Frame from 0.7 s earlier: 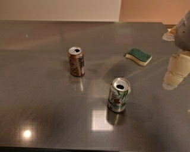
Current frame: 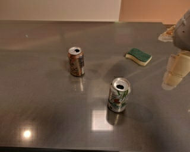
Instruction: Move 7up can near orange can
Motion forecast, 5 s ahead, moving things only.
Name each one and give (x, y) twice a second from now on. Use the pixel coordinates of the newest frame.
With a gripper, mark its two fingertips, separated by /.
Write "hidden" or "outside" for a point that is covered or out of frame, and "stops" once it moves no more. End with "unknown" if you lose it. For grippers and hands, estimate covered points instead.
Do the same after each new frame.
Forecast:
white and green 7up can: (119, 95) (119, 95) (119, 95) (119, 95) (119, 95) (119, 95) (118, 93) (115, 81) (108, 69) (101, 60) (95, 57)
robot gripper: (159, 39)/(166, 88) (143, 45)/(154, 93) (127, 50)/(142, 97) (118, 57)/(136, 104) (114, 64)/(132, 108) (112, 73)/(127, 107) (112, 81)/(120, 99) (108, 69)/(116, 86) (102, 56)/(108, 72) (97, 48)/(100, 62) (92, 45)/(94, 59)

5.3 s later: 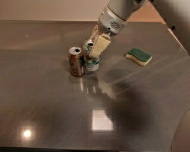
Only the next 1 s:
white and green 7up can: (91, 55) (91, 57) (93, 59)
robot gripper: (88, 44)/(90, 57) (88, 46)/(90, 59) (90, 49)/(91, 61)

